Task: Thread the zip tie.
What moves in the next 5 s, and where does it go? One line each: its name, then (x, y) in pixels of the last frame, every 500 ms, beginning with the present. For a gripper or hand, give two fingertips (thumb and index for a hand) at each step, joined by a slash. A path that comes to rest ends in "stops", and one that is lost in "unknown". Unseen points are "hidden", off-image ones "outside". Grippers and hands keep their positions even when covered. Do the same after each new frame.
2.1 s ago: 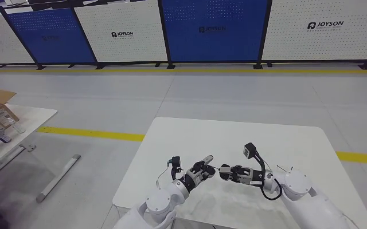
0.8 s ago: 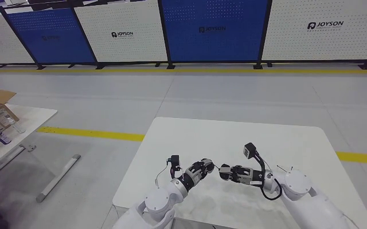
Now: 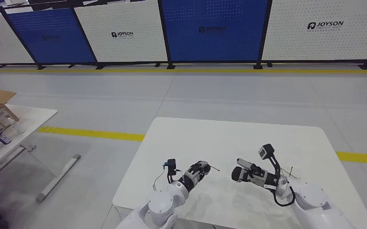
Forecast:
black zip tie: (210, 166) (208, 161) (202, 149) (202, 149) (202, 152) (203, 161) (204, 169) (205, 166) (205, 159) (206, 162) (207, 165)
robot's left gripper: (207, 161)/(207, 161) (203, 153)/(203, 152) (200, 144)/(199, 144) (201, 144)/(200, 144) (203, 146)/(203, 146) (202, 162)/(202, 162) (202, 164)/(202, 164) (203, 166)/(203, 166) (202, 152)/(202, 152) (205, 158)/(205, 157) (207, 161)/(207, 161)

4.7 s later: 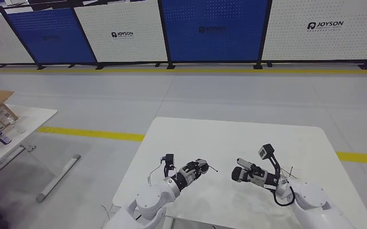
robot's right gripper: (238, 160)/(231, 173) (238, 160)/(231, 173) (238, 160)/(231, 173) (245, 156)/(245, 171) (247, 155)/(248, 170) (251, 161)/(264, 171) (260, 153)/(275, 166) (266, 157)/(289, 173) (272, 155)/(299, 171) (269, 156)/(296, 172) (270, 162)/(298, 174)

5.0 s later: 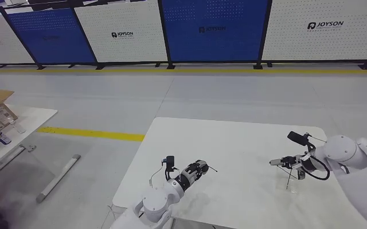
black zip tie: (289, 178) (289, 178) (289, 178) (289, 178) (289, 178) (289, 177) (291, 173) (293, 165) (290, 160) (285, 158) (280, 159)
robot's right gripper: (270, 162)/(298, 174) (273, 165)/(300, 175) (279, 171)/(293, 177) (283, 175)/(296, 180) (282, 176)/(292, 180) (280, 176)/(292, 180) (287, 176)/(287, 176) (293, 164)/(293, 164) (292, 164)/(292, 164) (277, 157)/(278, 157) (278, 157)/(278, 157)

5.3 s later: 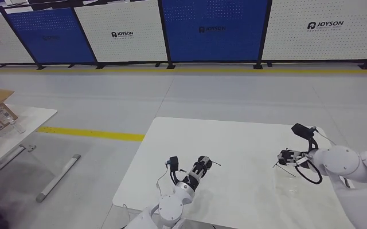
black zip tie: (280, 159) (253, 160) (253, 161) (246, 159) (246, 158) (249, 157) (248, 158) (244, 159) (241, 161) (239, 161) (239, 163)
robot's right gripper: (278, 157)/(278, 157) (250, 158)/(250, 158) (250, 158)/(250, 158) (242, 155)/(242, 155) (242, 155)/(242, 155) (246, 154)/(246, 154) (246, 154)/(246, 154) (241, 154)/(241, 154) (240, 156)/(240, 156) (236, 158)/(236, 158) (236, 158)/(236, 158)

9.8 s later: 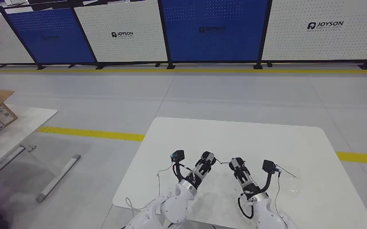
robot's left gripper: (213, 153)/(213, 152) (213, 153)/(213, 152) (213, 153)/(213, 152) (213, 153)/(213, 152) (213, 153)/(213, 152) (214, 153)/(214, 153) (213, 153)/(213, 153) (211, 154)/(215, 152) (212, 160)/(220, 157) (216, 158)/(217, 158) (218, 159)/(218, 159)

